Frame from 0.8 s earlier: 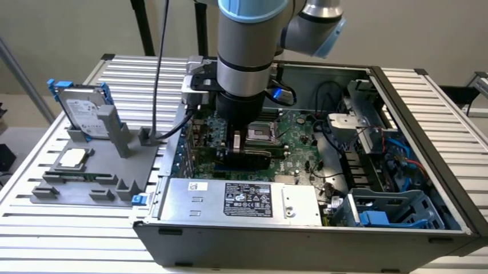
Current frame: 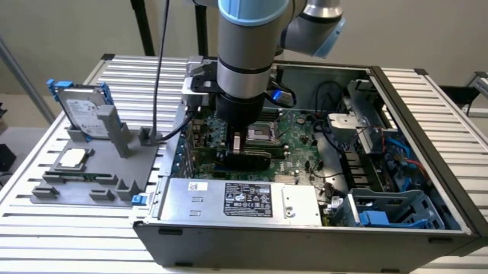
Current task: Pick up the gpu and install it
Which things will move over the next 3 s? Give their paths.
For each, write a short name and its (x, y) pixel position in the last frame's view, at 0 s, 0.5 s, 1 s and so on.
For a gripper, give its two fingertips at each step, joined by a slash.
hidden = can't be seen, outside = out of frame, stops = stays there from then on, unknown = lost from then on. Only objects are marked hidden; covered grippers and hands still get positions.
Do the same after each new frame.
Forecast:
gripper: (233, 154)/(233, 161) (233, 155)/(233, 161) (233, 155)/(233, 161) (233, 152)/(233, 161) (233, 144)/(233, 157) (233, 136)/(233, 149) (234, 131)/(234, 140)

